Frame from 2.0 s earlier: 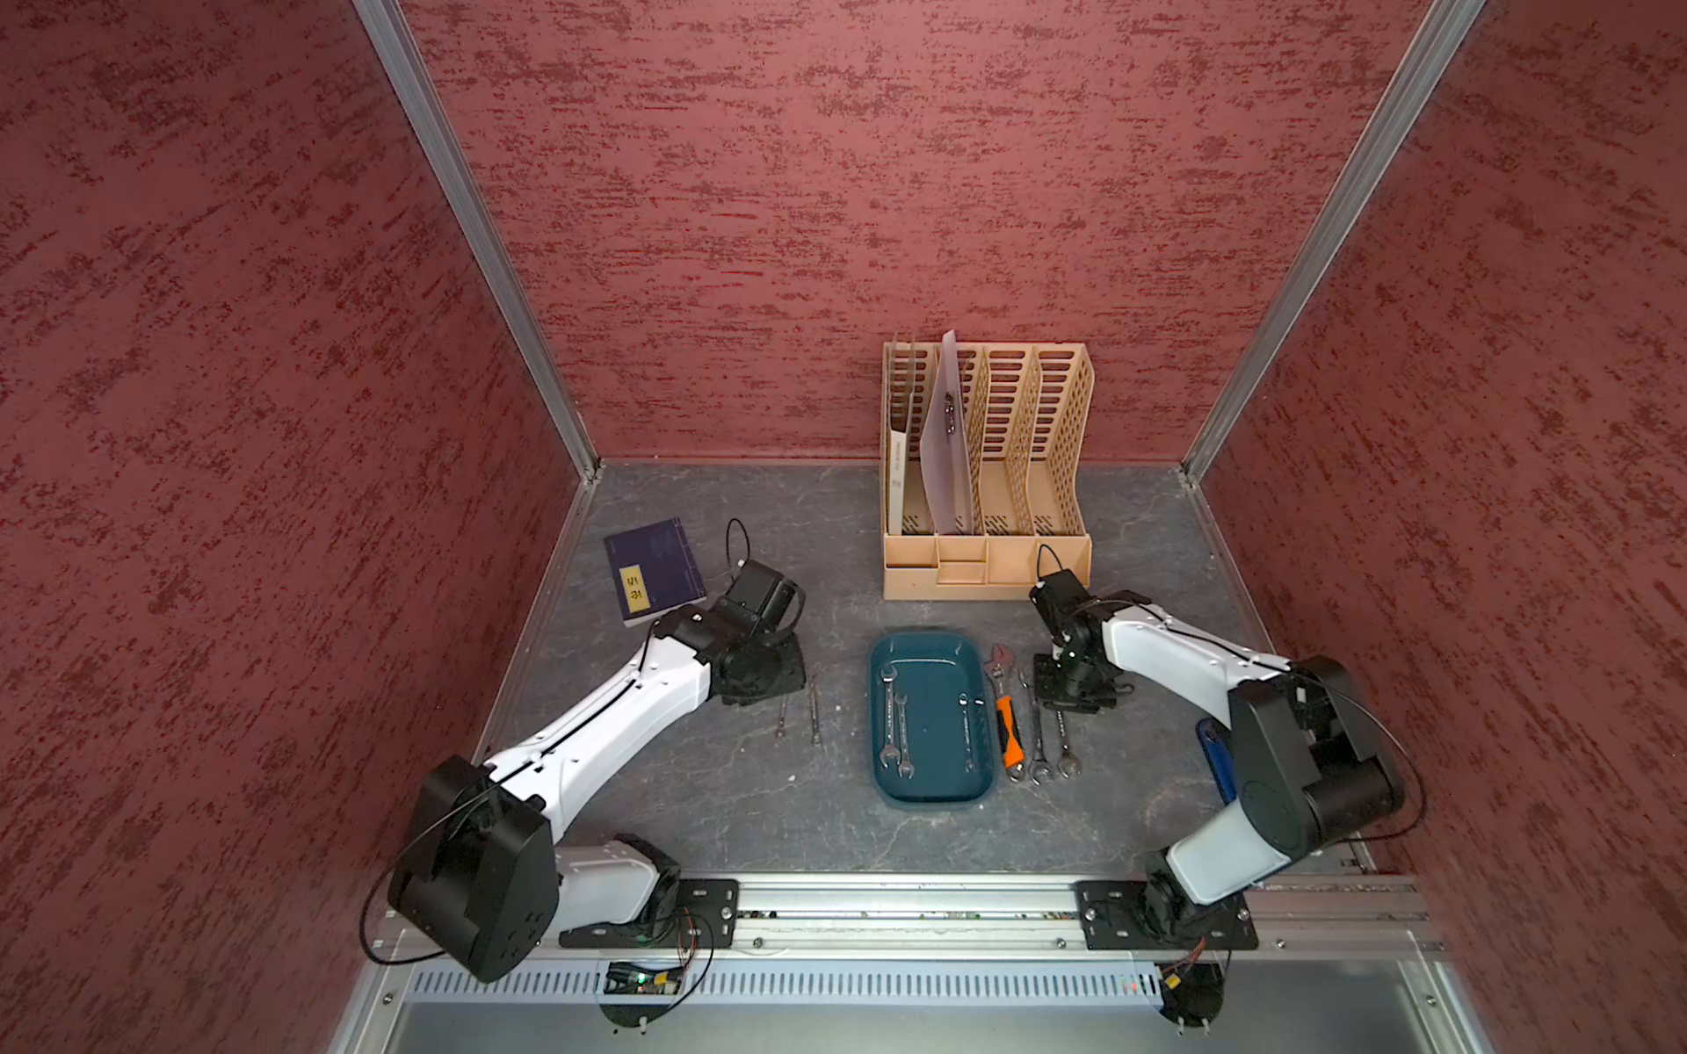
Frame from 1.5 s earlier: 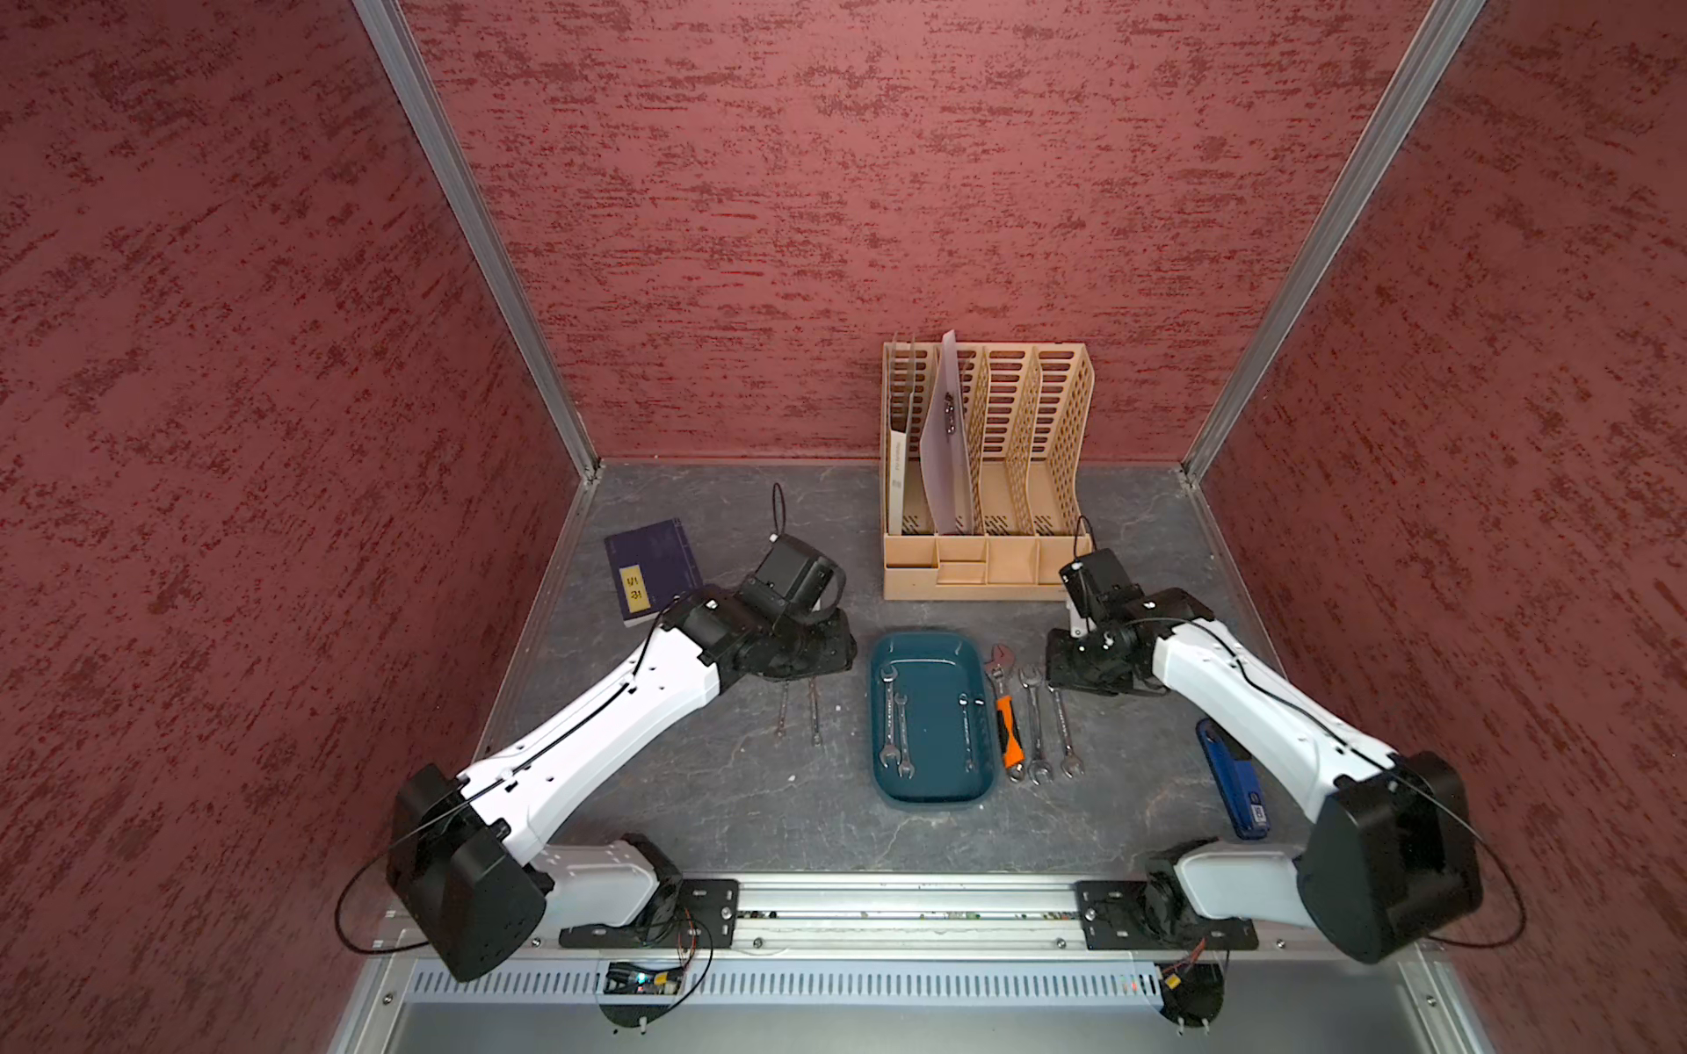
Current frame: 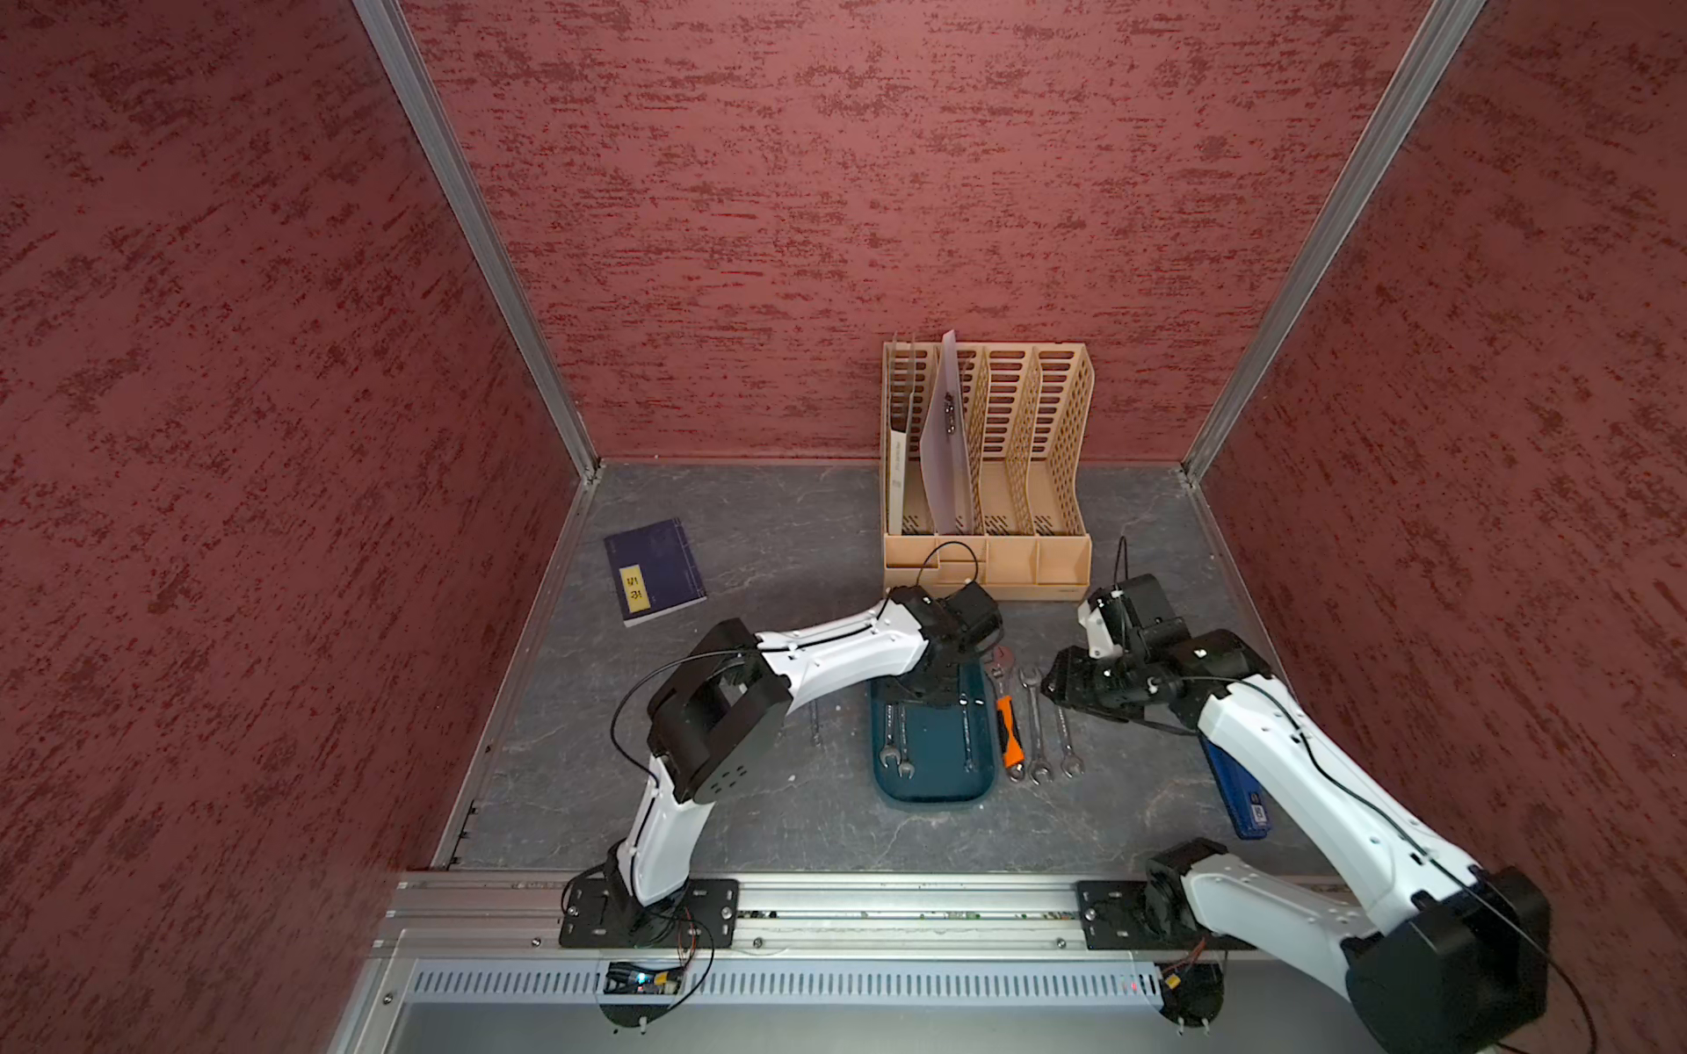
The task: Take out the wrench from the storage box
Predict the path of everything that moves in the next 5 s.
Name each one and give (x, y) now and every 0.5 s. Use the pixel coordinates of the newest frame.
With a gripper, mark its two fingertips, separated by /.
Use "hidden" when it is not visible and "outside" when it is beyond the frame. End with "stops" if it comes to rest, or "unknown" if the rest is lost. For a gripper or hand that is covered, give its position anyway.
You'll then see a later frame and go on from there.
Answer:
medium silver wrench: (904, 735) (904, 735) (907, 735) (903, 728) (869, 704) (814, 690) (796, 707) stops
robot's left gripper: (903, 697)/(931, 699) (897, 726)/(916, 728) (904, 733)/(915, 733) (907, 729)/(913, 729) (886, 666)/(892, 666) (802, 690)/(809, 690) (795, 706)/(801, 706) (788, 704)/(808, 703) (774, 678)/(799, 674) (767, 685)/(792, 681) (764, 690)/(790, 686)
robot's right gripper: (1043, 688)/(1073, 696) (1042, 689)/(1073, 697) (1041, 690)/(1072, 699) (1041, 692)/(1071, 701) (1041, 692)/(1071, 701) (1039, 694)/(1069, 703) (1023, 687)/(1054, 695) (966, 698)/(999, 700) (912, 721)/(948, 718) (880, 713)/(917, 710) (884, 715)/(916, 712)

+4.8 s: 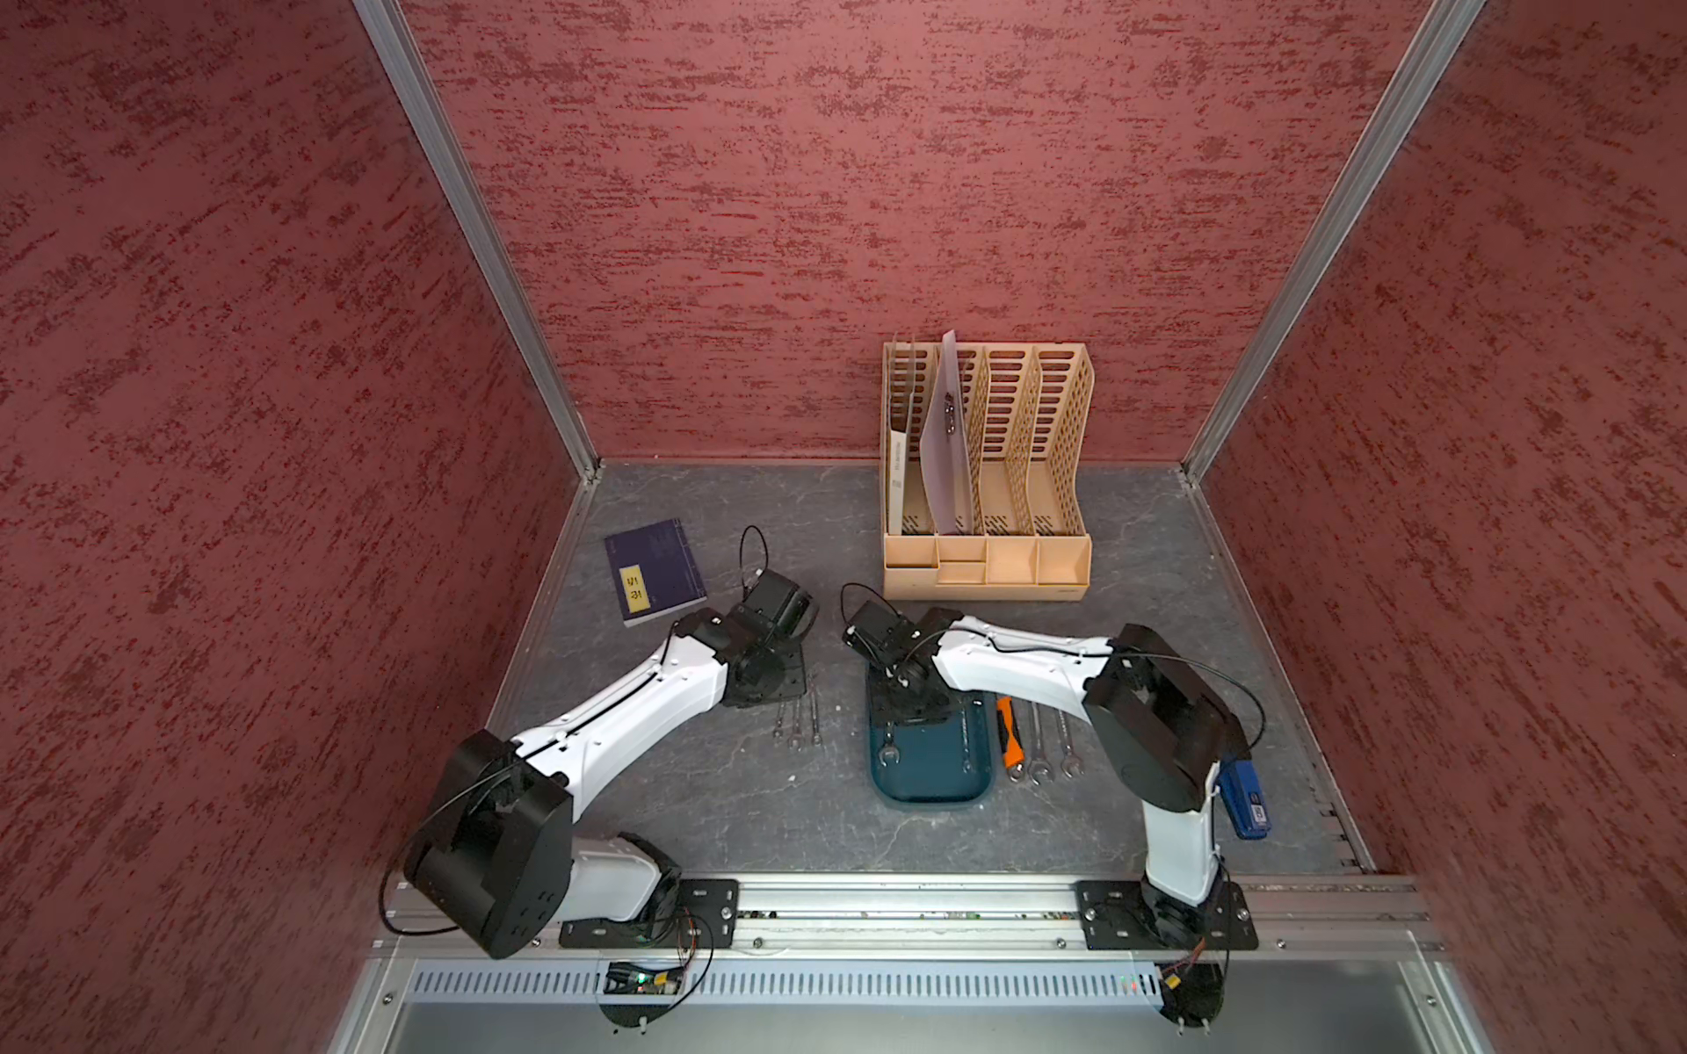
large silver wrench: (891, 717) (902, 717) (917, 717) (926, 719) (962, 688) (1060, 693) (1083, 714) stops
robot's left gripper: (766, 687)/(791, 683) (765, 691)/(790, 686) (765, 691)/(791, 687) (766, 691)/(791, 687) (766, 692)/(791, 687) (767, 692)/(792, 687) (771, 689)/(796, 685) (778, 686)/(803, 681) (832, 680)/(859, 679) (931, 692)/(958, 694) (941, 714)/(974, 718)
robot's right gripper: (880, 718)/(917, 715) (896, 712)/(919, 710) (915, 708)/(927, 706) (920, 708)/(928, 707) (956, 674)/(964, 672) (1054, 680)/(1062, 680) (1078, 706)/(1086, 706) (1080, 713)/(1094, 713) (1066, 697)/(1093, 699) (1047, 686)/(1077, 692) (1043, 691)/(1075, 698)

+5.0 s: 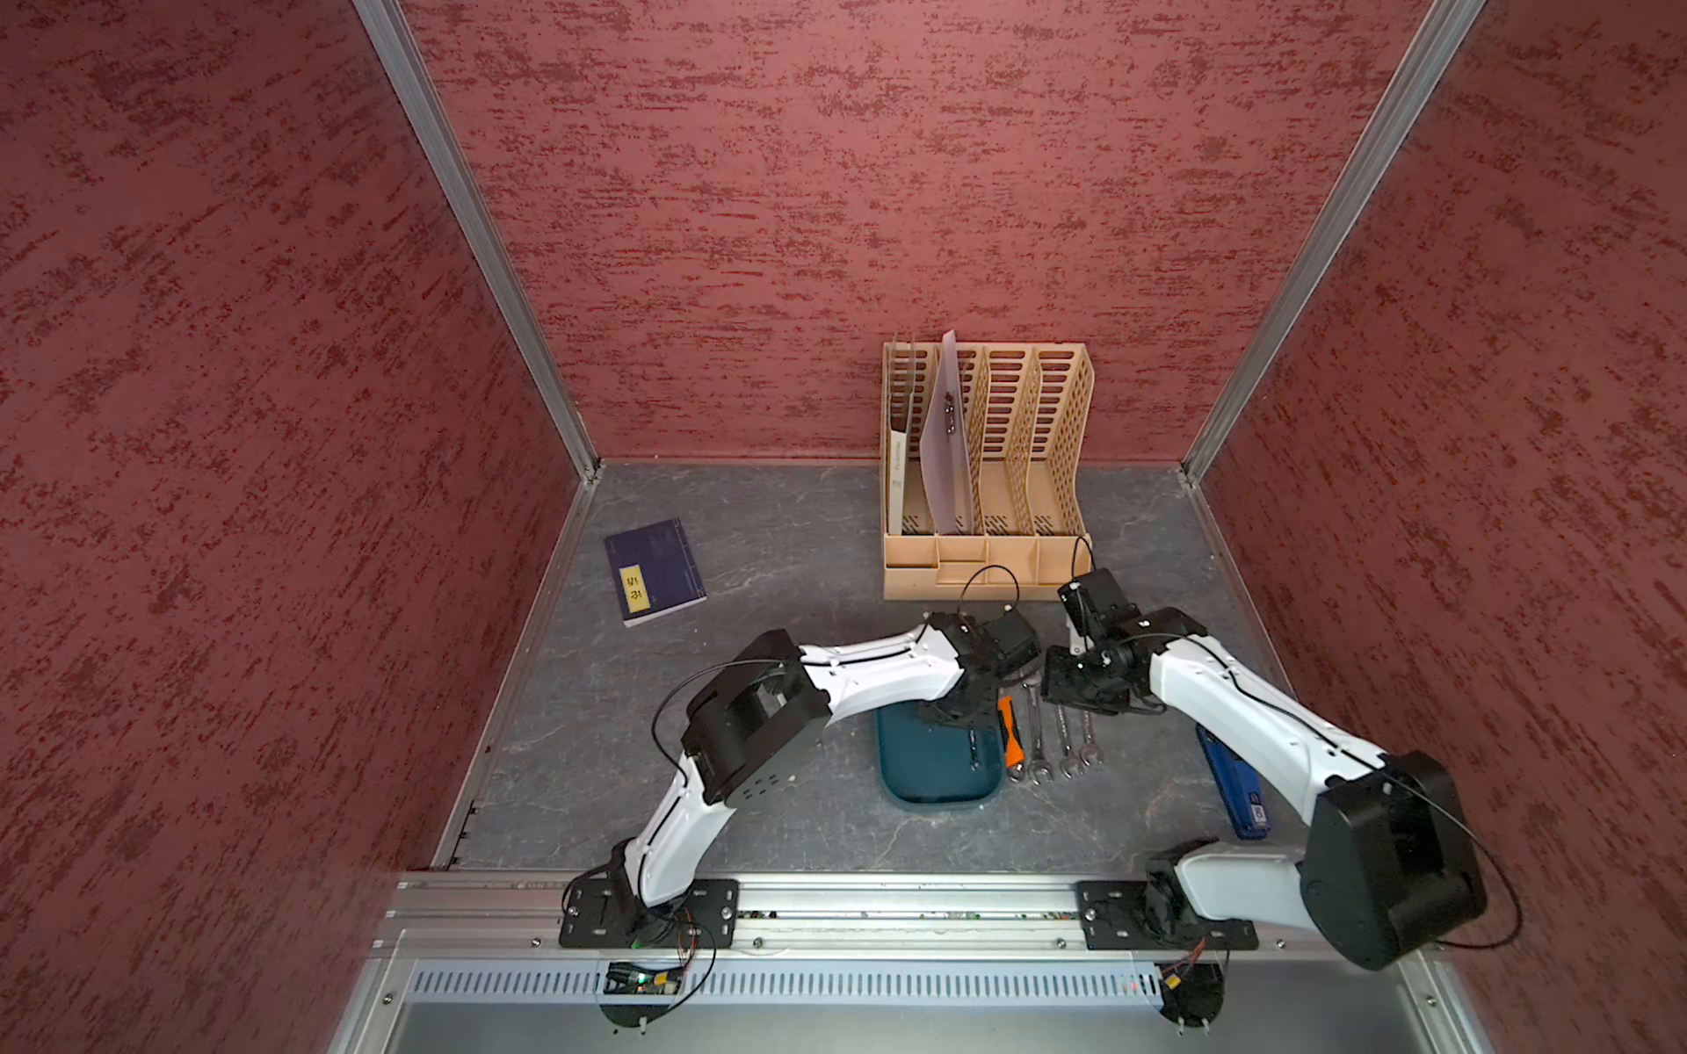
small silver wrench: (973, 730) (965, 728) (958, 726) (949, 725) (936, 727) (936, 727) (932, 721) (932, 713) (934, 705) stops
robot's left gripper: (941, 714)/(974, 718) (937, 722)/(974, 726) (913, 716)/(941, 719) (926, 733)/(948, 734) (932, 730)/(940, 731) (932, 728)/(941, 729) (931, 723)/(936, 724) (912, 660)/(917, 661) (828, 680)/(834, 680) (908, 673)/(944, 674) (914, 693)/(953, 689)

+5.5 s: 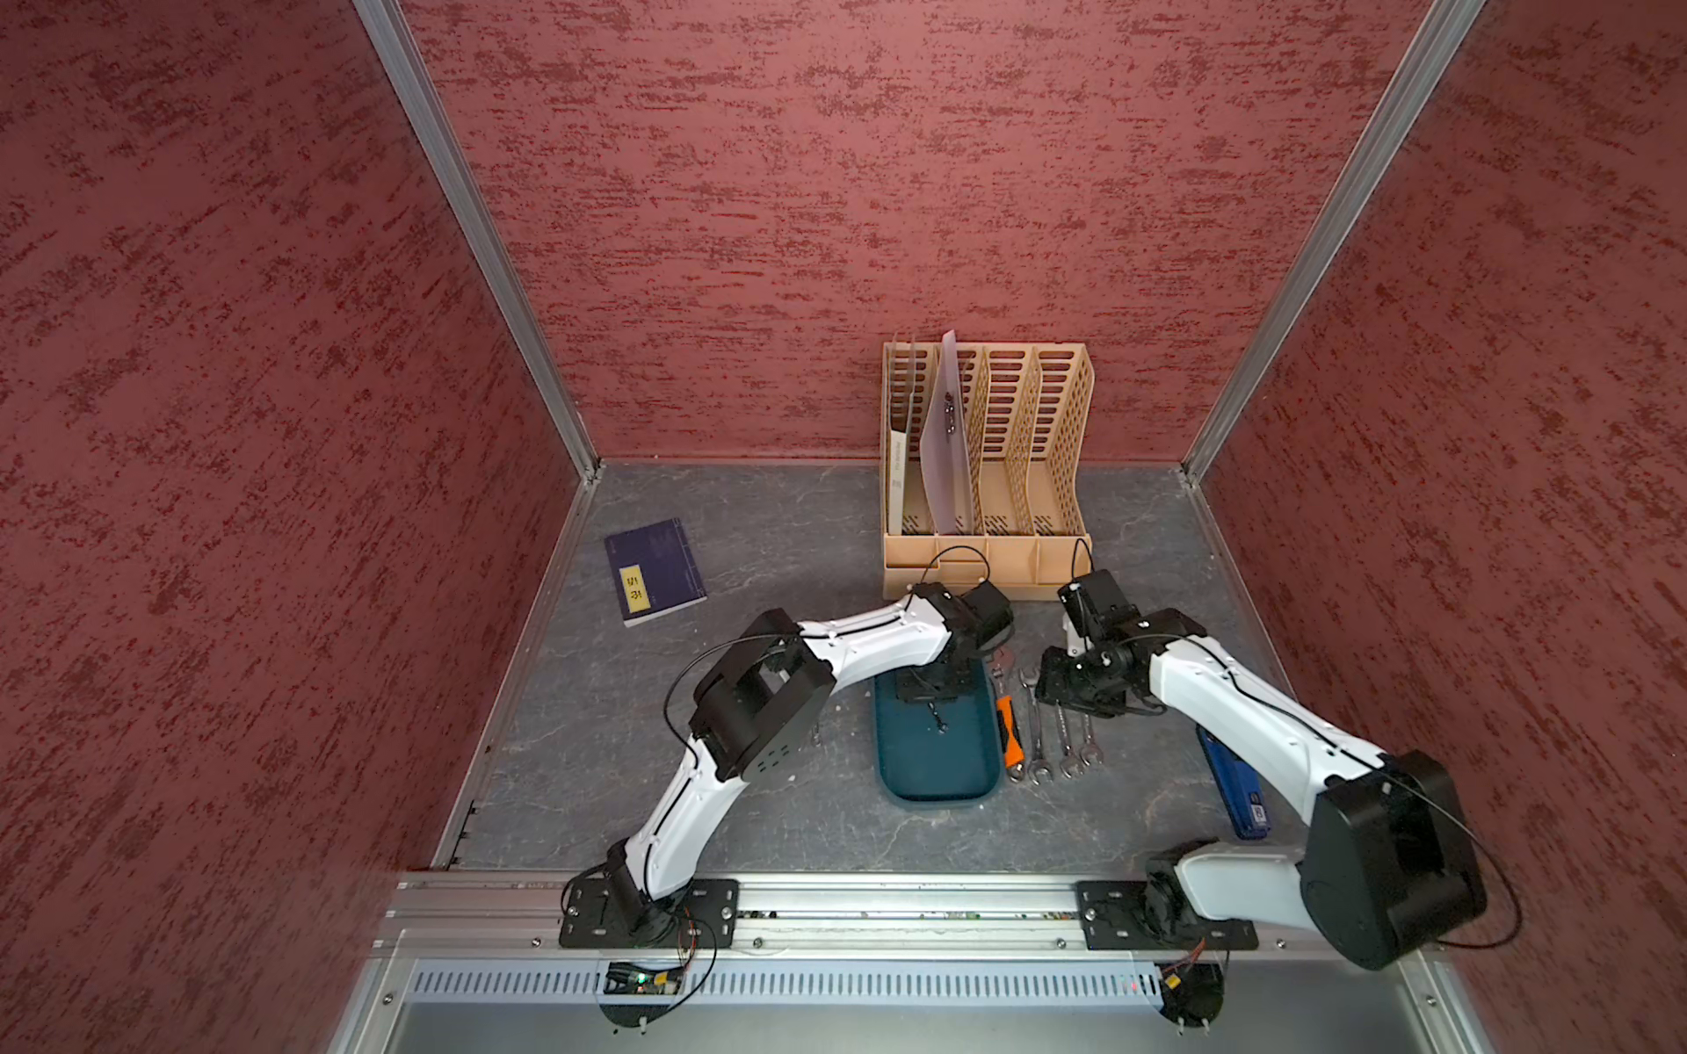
small silver wrench: (931, 698) (928, 701) (925, 701) (923, 701) (924, 703) (923, 709) (917, 717) (895, 724) (894, 722) (901, 718) (906, 717)
robot's left gripper: (922, 698)/(934, 698) (925, 701)/(931, 701) (928, 701)/(932, 701) (917, 698)/(935, 699) (922, 707)/(933, 707) (924, 707)/(929, 708) (919, 709)/(924, 709) (907, 693)/(918, 695) (885, 726)/(902, 730) (899, 730)/(906, 730) (904, 727)/(908, 727)

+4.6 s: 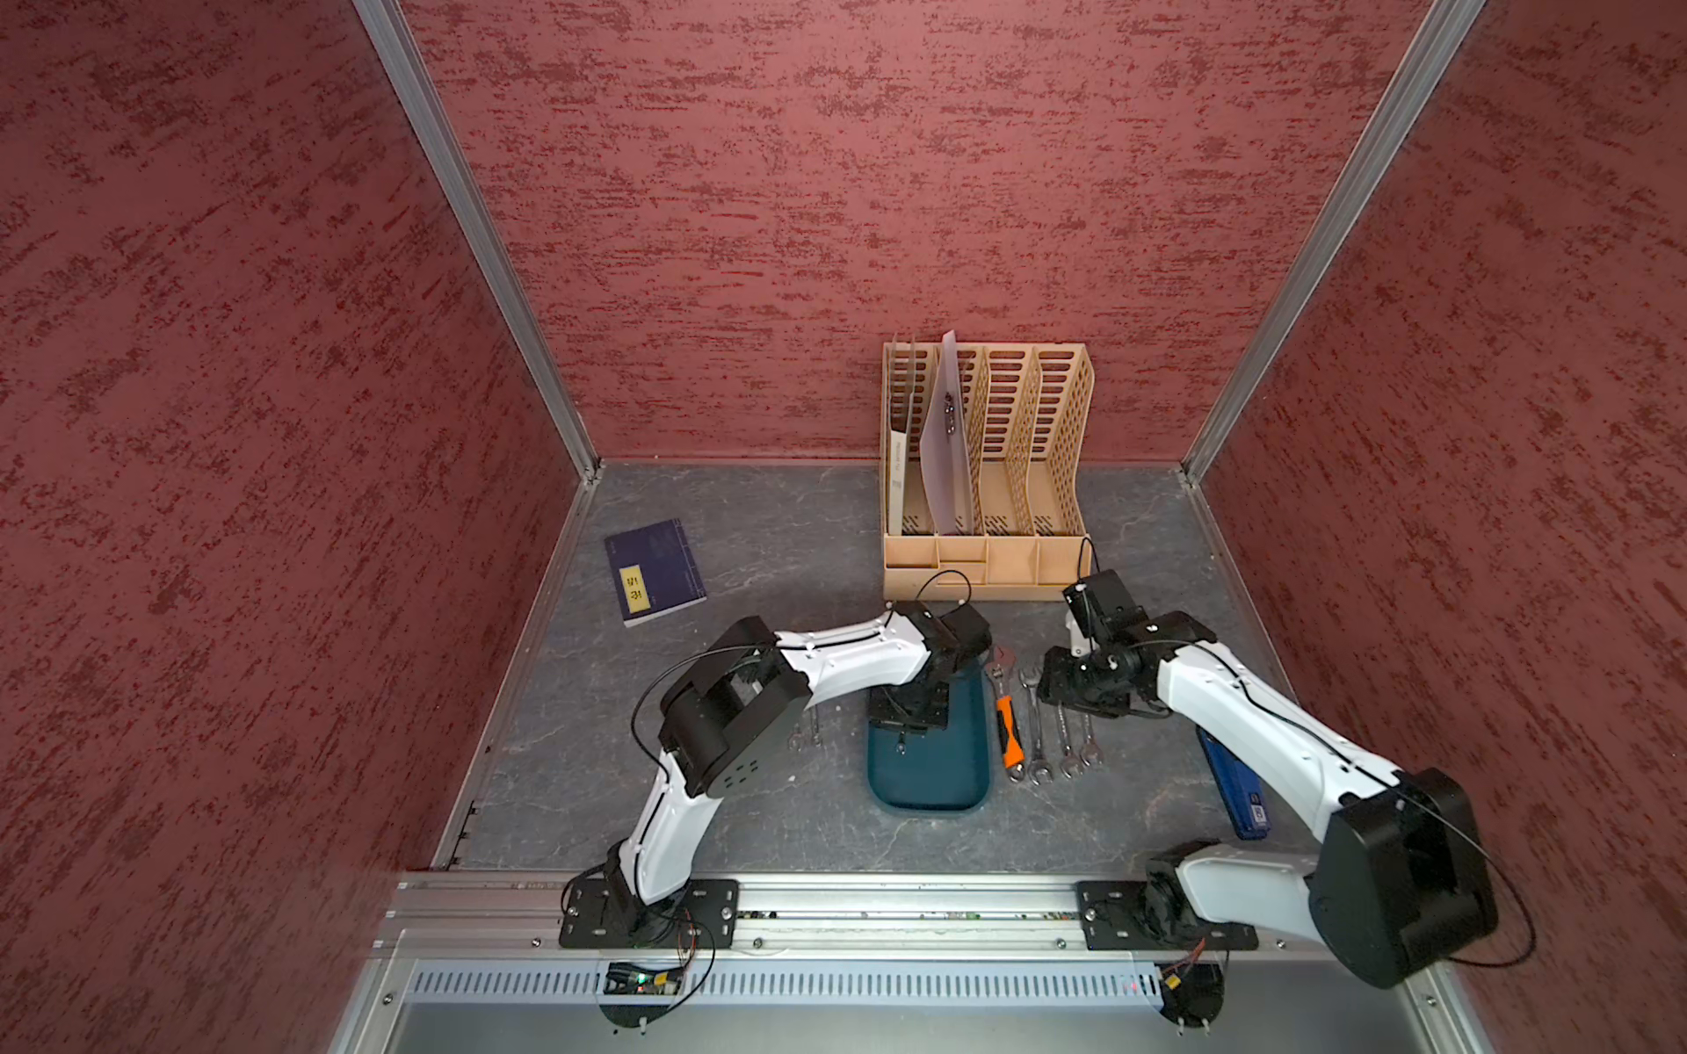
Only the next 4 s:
small silver wrench: (904, 717) (907, 717) (901, 690) (858, 686) (832, 699) stops
robot's left gripper: (901, 729)/(906, 730) (904, 726)/(908, 726) (905, 700)/(909, 700) (849, 682)/(854, 682) (832, 711)/(837, 711) (820, 710)/(848, 709) (714, 617)/(778, 600) (612, 616)/(676, 590) (633, 610)/(694, 595)
robot's right gripper: (1039, 691)/(1073, 699) (1040, 691)/(1073, 698) (1040, 691)/(1073, 699) (1040, 690)/(1074, 698) (1040, 690)/(1073, 698) (1052, 676)/(1093, 684) (1071, 604)/(1141, 606) (1090, 583)/(1155, 590) (1073, 590)/(1135, 593)

